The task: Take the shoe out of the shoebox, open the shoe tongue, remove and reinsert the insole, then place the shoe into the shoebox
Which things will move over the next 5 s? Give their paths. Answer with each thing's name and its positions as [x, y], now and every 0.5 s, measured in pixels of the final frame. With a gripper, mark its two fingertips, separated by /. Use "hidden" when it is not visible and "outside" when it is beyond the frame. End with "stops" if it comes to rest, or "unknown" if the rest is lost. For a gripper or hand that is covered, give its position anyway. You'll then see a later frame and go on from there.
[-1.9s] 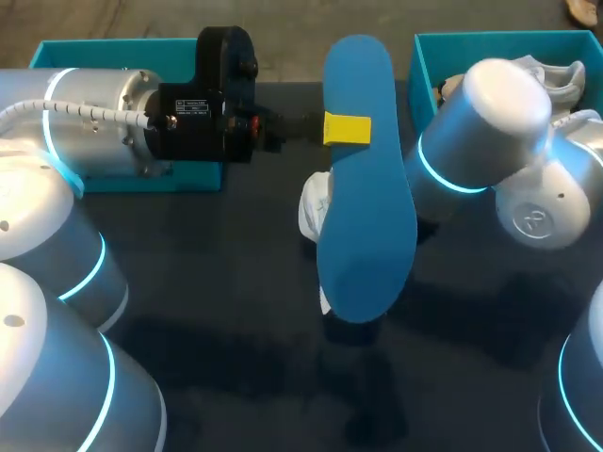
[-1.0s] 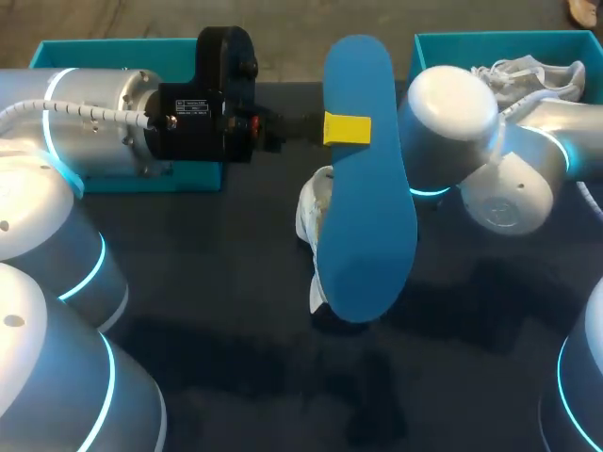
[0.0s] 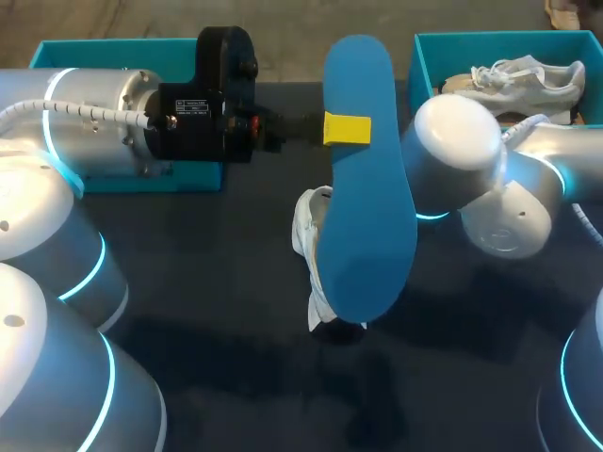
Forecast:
blue and black insole: [366, 186] [366, 186] [366, 186] [366, 186] [366, 186] [366, 186] [366, 186] [366, 186] [364, 184] [358, 178] [321, 171]
robot's left gripper: [372, 130]/[371, 129] [372, 130]/[371, 129] [372, 130]/[371, 129] [372, 130]/[371, 129] [372, 130]/[371, 129] [372, 130]/[371, 129] [372, 130]/[371, 129] [372, 130]/[371, 129] [372, 130]/[371, 129] [368, 135]/[367, 136] [325, 158]/[324, 160]
robot's right gripper: [341, 277]/[357, 278] [323, 257]/[366, 263] [329, 236]/[366, 248] [341, 210]/[363, 230] [351, 199]/[366, 225] [355, 189]/[363, 219] [354, 188]/[362, 218] [351, 174]/[356, 209] [352, 165]/[356, 202] stops

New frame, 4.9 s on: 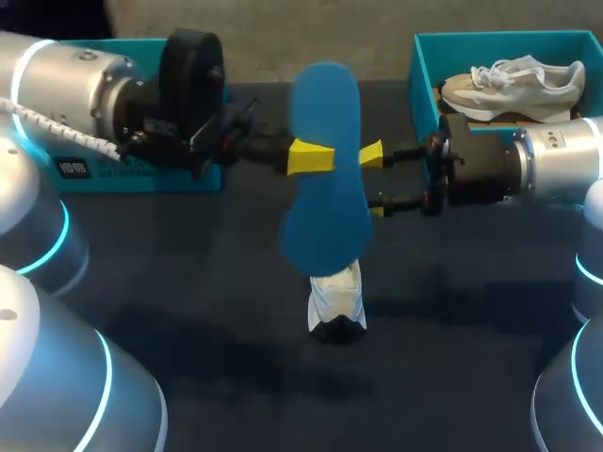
blue and black insole: [327, 174] [298, 158] [299, 153] [302, 163] [306, 173] [308, 192] [308, 216] [301, 227] [293, 218] [299, 211] [311, 208]
robot's left gripper: [333, 156]/[332, 158] [306, 154]/[304, 157] [308, 151]/[306, 155] [310, 160]/[309, 164] [308, 168]/[307, 172] [307, 211]/[306, 213] [308, 246]/[308, 247] [300, 251]/[300, 252] [293, 242]/[293, 243] [294, 226]/[294, 227] [318, 228]/[318, 230]
robot's right gripper: [353, 164]/[356, 202] [353, 164]/[356, 202] [352, 164]/[356, 201] [352, 164]/[356, 201] [352, 164]/[356, 201] [352, 164]/[356, 201] [357, 162]/[361, 200] [364, 165]/[367, 202] [362, 167]/[365, 204] [344, 169]/[345, 205] [322, 161]/[322, 195]

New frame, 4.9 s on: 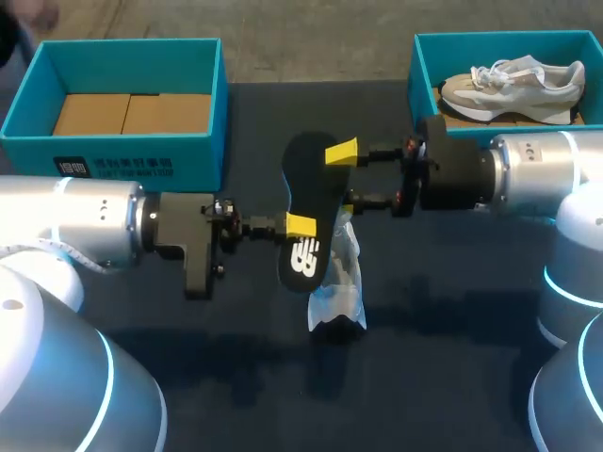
blue and black insole: [310, 209] [317, 203] [318, 198] [320, 201] [318, 211] [314, 214] [308, 212] [302, 214] stops
robot's left gripper: [314, 229]/[314, 230] [321, 225]/[321, 226] [316, 225]/[315, 227] [300, 206]/[289, 227] [280, 186]/[255, 210] [281, 170]/[239, 191] [284, 167]/[226, 182] [302, 160]/[239, 166] [315, 157]/[251, 158] [330, 158]/[266, 159] [331, 159]/[266, 159]
robot's right gripper: [326, 160]/[326, 197] [317, 174]/[318, 186] [318, 177]/[318, 179] [322, 181]/[322, 183] [321, 192]/[321, 194] [316, 197]/[316, 199] [309, 194]/[310, 196] [301, 196]/[302, 197] stops

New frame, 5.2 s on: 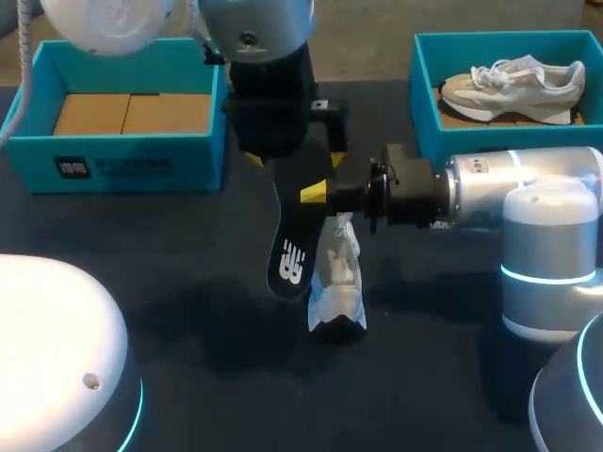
blue and black insole: [300, 218] [301, 218] [303, 215] [304, 212] [303, 204] [303, 199] [295, 200] [292, 201] [289, 204] stops
robot's left gripper: [331, 159]/[267, 160] [330, 145]/[269, 155] [293, 142]/[243, 164] [278, 140]/[240, 170] [262, 139]/[235, 175] [273, 144]/[253, 184] [285, 143]/[276, 185] [293, 156]/[290, 182] [300, 162]/[298, 179] [301, 164]/[299, 177] [298, 172]/[298, 176]
robot's right gripper: [301, 199]/[301, 201] [302, 199]/[302, 200] [304, 196]/[304, 198] [304, 193]/[305, 195] [304, 185]/[304, 187] [304, 180]/[304, 181] [296, 180]/[296, 182] [292, 182]/[292, 184] [289, 186]/[289, 187] stops

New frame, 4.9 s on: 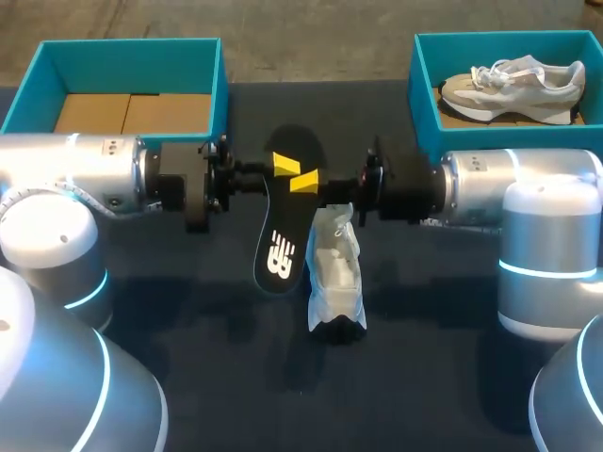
blue and black insole: [288, 207] [285, 212] [276, 216] [271, 220] [265, 221] [257, 218] [257, 221] [257, 226] [262, 232] [270, 242] [279, 252]
robot's left gripper: [299, 170]/[298, 178] [294, 178]/[294, 181] [283, 185]/[282, 189] [282, 185]/[282, 188] [281, 204]/[280, 207] [273, 201]/[272, 205] [277, 204]/[277, 208] [279, 209]/[279, 214] [285, 209]/[285, 213] [289, 216]/[289, 220] [295, 230]/[295, 234]
robot's right gripper: [290, 188]/[290, 190] [291, 185]/[291, 195] [303, 180]/[310, 213] [310, 180]/[321, 211] [311, 193]/[328, 215] [320, 208]/[347, 206] [331, 221]/[359, 205] [344, 252]/[366, 218] [351, 259]/[368, 217] [362, 272]/[359, 219] [365, 271]/[363, 218]

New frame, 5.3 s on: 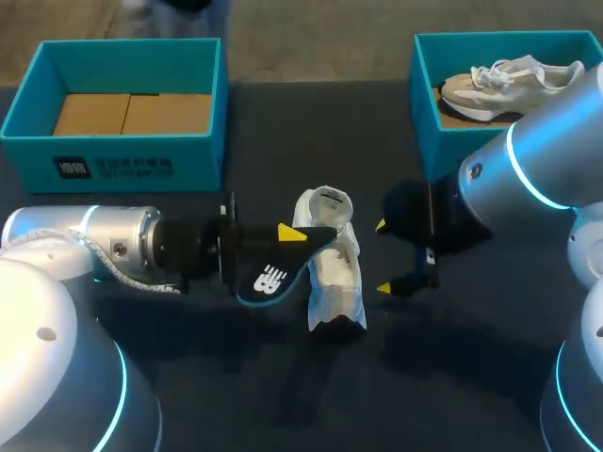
blue and black insole: [285, 258] [293, 265] [301, 271] [310, 274] [314, 277] [316, 280] [317, 282] [318, 282] [320, 281] [322, 285] [330, 283]
robot's left gripper: [306, 240]/[306, 244] [311, 249]/[312, 253] [319, 254]/[319, 258] [321, 256]/[321, 260] [325, 260]/[325, 263] [325, 262]/[325, 266] [324, 264]/[324, 268] [326, 264]/[326, 268] [329, 263]/[329, 266] [331, 266]/[331, 270] [341, 267]/[341, 271]
robot's right gripper: [383, 288]/[382, 235] [391, 290]/[386, 236] [401, 276]/[390, 222] [407, 277]/[394, 224] [408, 273]/[395, 220] [399, 265]/[384, 214] [387, 260]/[372, 210] [387, 260]/[372, 211] [397, 266]/[382, 216] stops

